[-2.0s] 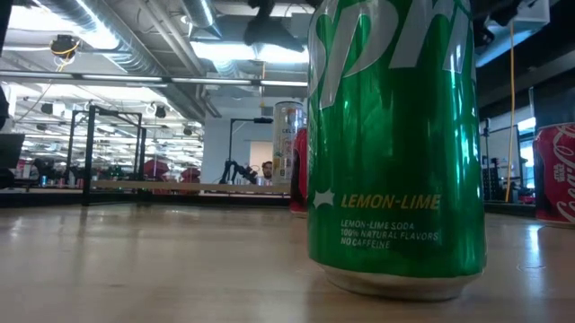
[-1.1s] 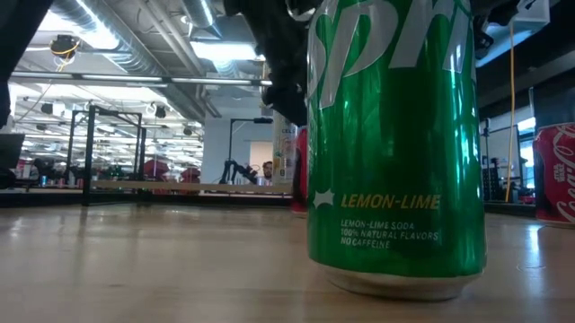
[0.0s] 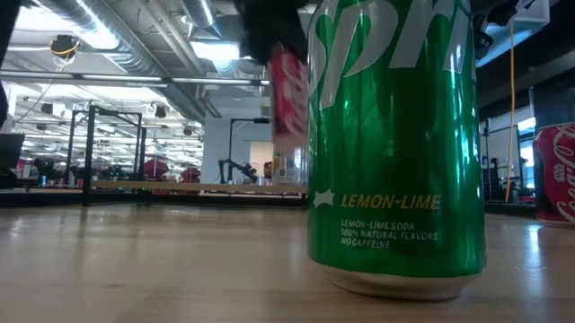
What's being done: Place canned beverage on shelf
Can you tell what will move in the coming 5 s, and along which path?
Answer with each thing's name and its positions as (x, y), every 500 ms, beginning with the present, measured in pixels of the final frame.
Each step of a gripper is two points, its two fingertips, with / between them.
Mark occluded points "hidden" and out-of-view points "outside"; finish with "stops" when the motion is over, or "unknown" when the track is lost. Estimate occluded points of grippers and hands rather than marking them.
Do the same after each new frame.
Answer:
red Coca-Cola can: (295, 96) (255, 97) (215, 98) (203, 108) (231, 132) (243, 143) (252, 151) (258, 155) stops
robot's left gripper: (290, 78)/(302, 62) (211, 32)/(219, 16) (198, 62)/(206, 53) (202, 90)/(209, 82) (233, 116)/(240, 108) (256, 138)/(259, 133) (260, 140)/(263, 135) (262, 138)/(264, 135) (266, 97)/(271, 92) (270, 51)/(273, 30) (279, 38)/outside
robot's right gripper: (449, 19)/(439, 56) (447, 21)/(438, 57) (445, 23)/(436, 59) (445, 23)/(437, 59) (442, 28)/(436, 61) (439, 32)/(434, 65) (439, 34)/(433, 67) (439, 34)/(433, 67) (440, 34)/(435, 68) (491, 6)/(480, 55) (556, 74)/(564, 104)

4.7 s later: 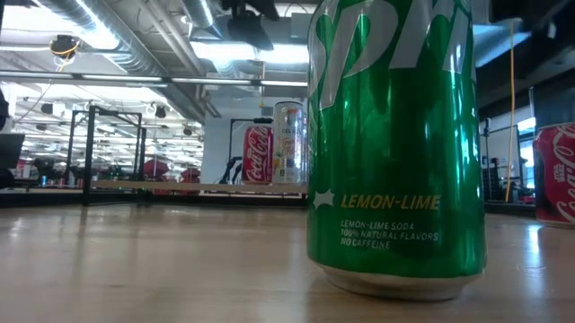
red Coca-Cola can: (565, 175) (565, 175) (565, 175) (565, 175) (485, 122) hidden hidden hidden hidden hidden hidden
robot's left gripper: (272, 50)/(276, 21) (278, 31)/outside (277, 29)/outside (274, 28)/outside (227, 18)/outside (191, 47)/(178, 17) (192, 44)/(179, 14) (192, 44)/(178, 14) (192, 44)/(178, 15) (210, 41)/(204, 6) (282, 34)/outside
robot's right gripper: (530, 30)/(528, 74) (561, 93)/(572, 118) outside outside (452, 94)/(453, 111) (359, 115)/(363, 125) (352, 130)/(359, 138) (342, 137)/(351, 146) (325, 133)/(341, 148) (348, 50)/(346, 78) outside

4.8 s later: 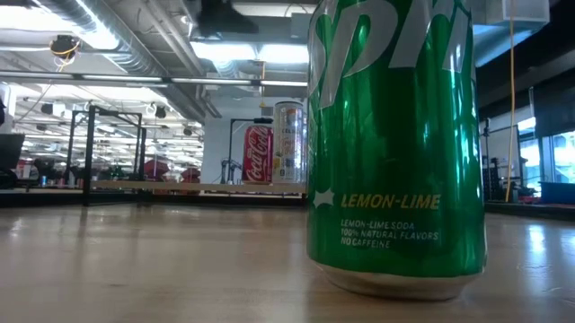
red Coca-Cola can: hidden hidden hidden hidden hidden (290, 113) (270, 130) (251, 147) stops
robot's left gripper: (259, 31)/outside (303, 43)/(312, 5) (328, 96)/(341, 74) (331, 142)/(345, 130) (331, 141)/(342, 132) (259, 75)/(266, 64) (243, 114)/(252, 107) (246, 129)/(256, 121) (253, 136)/(264, 127) (252, 123)/(264, 111) (244, 62)/(254, 40)
robot's right gripper: outside/(365, 16) outside outside outside outside outside outside outside outside outside outside

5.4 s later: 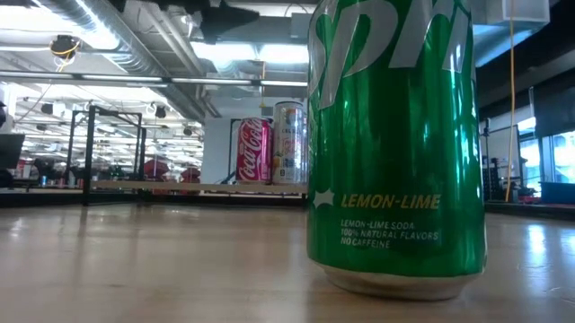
green Sprite can: (395, 136) (395, 136) (395, 136) (395, 136) (396, 136) (398, 133) (346, 57) (244, 34) (206, 87) (217, 132) (221, 151)
robot's left gripper: (260, 15)/outside outside outside outside (374, 47)/outside (389, 93)/(396, 23) (356, 7)/outside (237, 16)/outside (207, 81)/(208, 74) (225, 125)/(226, 116) (227, 141)/(228, 132)
robot's right gripper: outside outside outside outside outside outside outside outside (410, 3)/(416, 36) (390, 6)/(402, 39) (389, 9)/(402, 42)

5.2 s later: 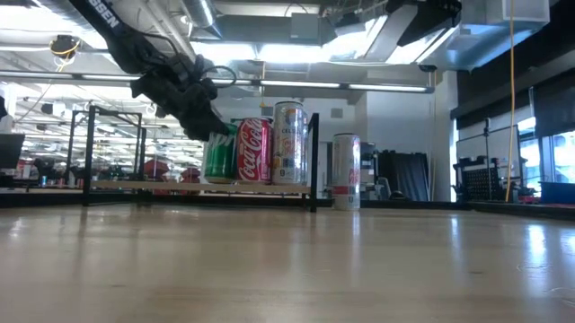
robot's left gripper: (228, 142)/(228, 133) (230, 129)/(231, 115) (251, 47)/(242, 18) (273, 21)/outside (277, 1)/outside (280, 6)/outside (283, 14)/outside (283, 13)/outside (283, 2)/outside (258, 29)/outside (232, 54)/outside
robot's right gripper: (389, 9)/(402, 42) (390, 9)/(402, 42) outside/(419, 14) outside outside outside outside outside outside (513, 106)/(484, 120) (404, 139)/(387, 145)

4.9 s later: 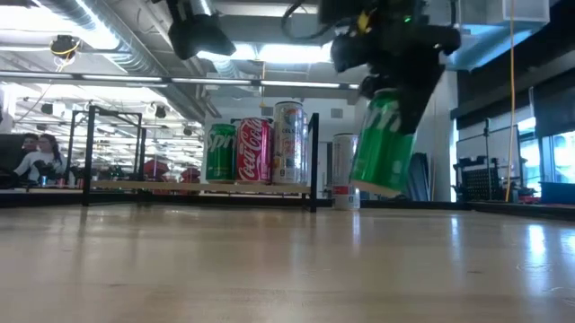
green Sprite can: (385, 144) (372, 156) (360, 169) (360, 169) (360, 169) (360, 169) (359, 169) (339, 137) (263, 100) (184, 97) (162, 118)
robot's left gripper: (232, 55)/outside (234, 47)/outside (238, 50)/outside (286, 54)/(300, 1) (330, 97)/(353, 65) (350, 136)/(372, 112) (353, 160)/(378, 142) (351, 133)/(372, 111) (261, 80)/(278, 59) (186, 91)/(202, 85) (183, 115)/(201, 108)
robot's right gripper: (409, 129)/(393, 136) (394, 154)/(377, 160) (394, 144)/(372, 155) (429, 20)/(408, 55) (511, 31)/(488, 72) (526, 28)/(502, 72) (523, 30)/(499, 72) (517, 34)/(495, 73) (502, 40)/(484, 74) (496, 42)/(479, 73) (492, 44)/(476, 73)

